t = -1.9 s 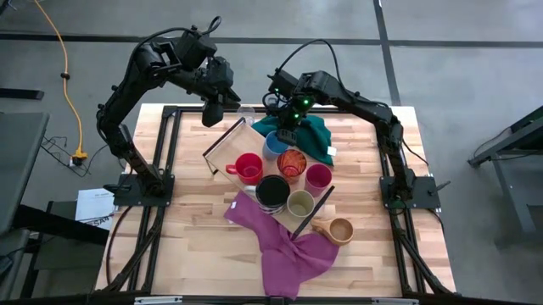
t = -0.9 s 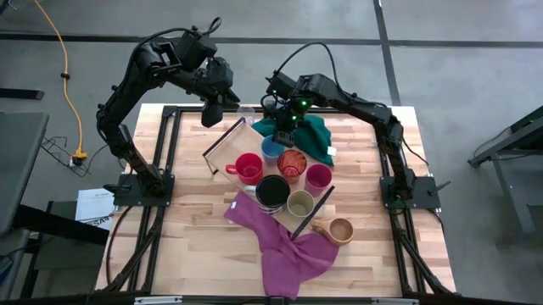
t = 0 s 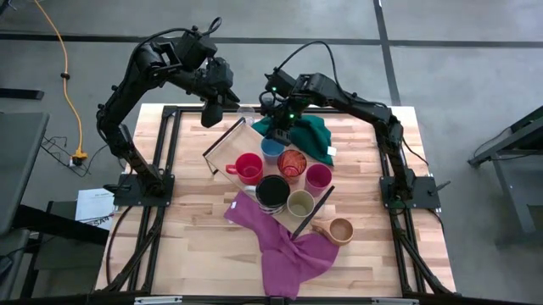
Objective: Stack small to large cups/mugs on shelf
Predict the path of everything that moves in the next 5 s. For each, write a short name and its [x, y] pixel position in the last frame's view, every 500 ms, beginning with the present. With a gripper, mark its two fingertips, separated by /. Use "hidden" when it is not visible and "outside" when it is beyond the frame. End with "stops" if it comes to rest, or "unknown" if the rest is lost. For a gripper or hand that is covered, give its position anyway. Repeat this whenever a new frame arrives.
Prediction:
robot's left gripper: [238, 103]/[238, 107] [238, 103]/[238, 107] [247, 98]/[246, 103] [195, 70]/[195, 76] [167, 80]/[168, 85] [157, 92]/[159, 97] [164, 118]/[164, 122] [143, 142]/[142, 147] [135, 155]/[134, 160] [154, 171]/[153, 176] [148, 165]/[148, 170]
robot's right gripper: [266, 139]/[266, 136] [266, 138]/[266, 135] [262, 114]/[262, 111] [301, 69]/[301, 65] [353, 62]/[353, 57] [413, 98]/[410, 93] [375, 131]/[374, 129] [365, 139]/[363, 138] [353, 172]/[351, 170] [362, 183]/[359, 181] [364, 177]/[362, 175]

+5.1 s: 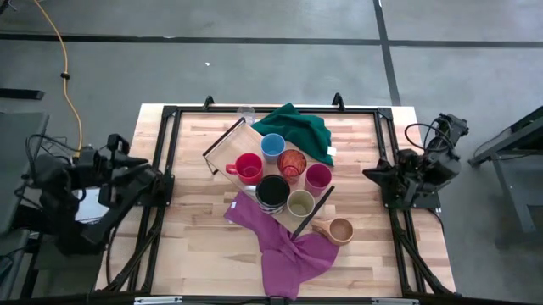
robot's left gripper: [147, 160]/[147, 165] [158, 149]/[158, 153] [144, 137]/[143, 142] [168, 150]/[166, 154] [178, 164]/[174, 167] [180, 168]/[177, 171] [182, 167]/[179, 170] [183, 166]/[180, 169] [182, 167]/[179, 170] [181, 170]/[178, 173] [182, 172]/[180, 175]
robot's right gripper: [365, 175]/[363, 173] [365, 171]/[364, 169] [365, 169]/[364, 167] [365, 168]/[364, 167] [365, 172]/[363, 170] [359, 191]/[357, 190] [362, 206]/[362, 205] [359, 225]/[361, 223] [350, 228]/[353, 226] stops

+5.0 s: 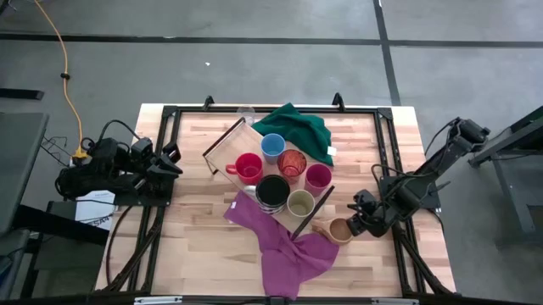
wooden cup with handle: [336, 230] [336, 231] [338, 233] [343, 231] [351, 218] [355, 205] [357, 194] [358, 180] [351, 155] [345, 129] [324, 122]
robot's right gripper: [349, 227]/[355, 224] [347, 228]/[353, 225] [349, 227]/[351, 226] [353, 226]/[353, 226] [368, 210]/[368, 210] [373, 204]/[373, 204] [377, 195]/[377, 195] [372, 178]/[372, 178] [368, 137]/[368, 137] [360, 117]/[360, 117] [337, 113]/[337, 113]

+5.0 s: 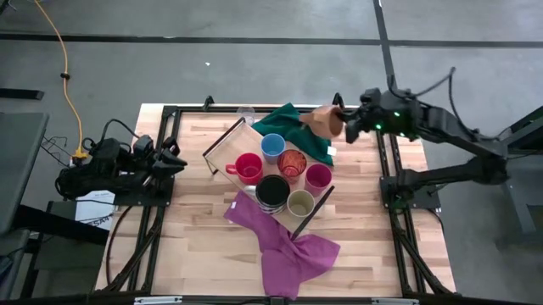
wooden cup with handle: [324, 122] [311, 106] [291, 96] [278, 100] [266, 105] [260, 112] [255, 118] [250, 124] [249, 127] [248, 130] [248, 132]
robot's left gripper: [187, 164]/[185, 167] [192, 155]/[191, 158] [189, 150]/[188, 153] [187, 148]/[186, 152] [195, 151]/[195, 154] [199, 152]/[199, 155] stops
robot's right gripper: [337, 113]/[337, 113] [323, 98]/[323, 98] [303, 90]/[303, 90] [287, 83]/[287, 83] [274, 95]/[274, 95] [266, 98]/[266, 98] [260, 109]/[260, 109] [257, 114]/[257, 114] [254, 120]/[254, 120] stops

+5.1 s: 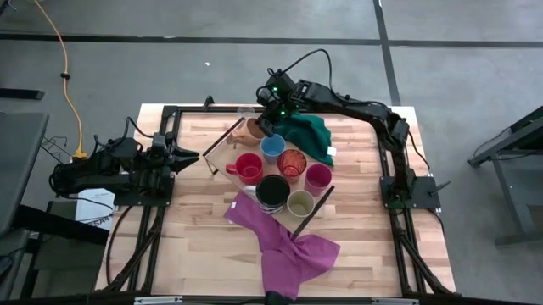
robot's left gripper: [200, 155]/[200, 158] [200, 155]/[200, 158] [200, 155]/[200, 158] [200, 155]/[200, 158] [200, 155]/[200, 158] [203, 158]/[203, 161] [210, 158]/[211, 161] [218, 155]/[219, 158] [225, 149]/[226, 153] [220, 141]/[221, 144] [224, 143]/[227, 152]
robot's right gripper: [255, 122]/[255, 122] [255, 123]/[255, 122] [254, 123]/[255, 122] [254, 124]/[254, 123] [252, 123]/[253, 121] [246, 115]/[247, 113] [244, 82]/[244, 82] [263, 71]/[263, 71] [272, 76]/[272, 76] [274, 80]/[274, 80] [274, 82]/[274, 82]

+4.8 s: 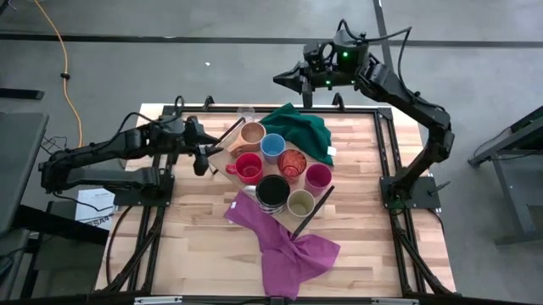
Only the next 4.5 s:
robot's left gripper: [221, 141]/[223, 148] [229, 145]/[231, 154] [229, 143]/[232, 152] [225, 135]/[228, 142] [225, 132]/[227, 138] [224, 137]/[226, 143] [226, 145]/[227, 147] [230, 149]/[230, 149] [233, 144]/[233, 144] [232, 139]/[232, 139]

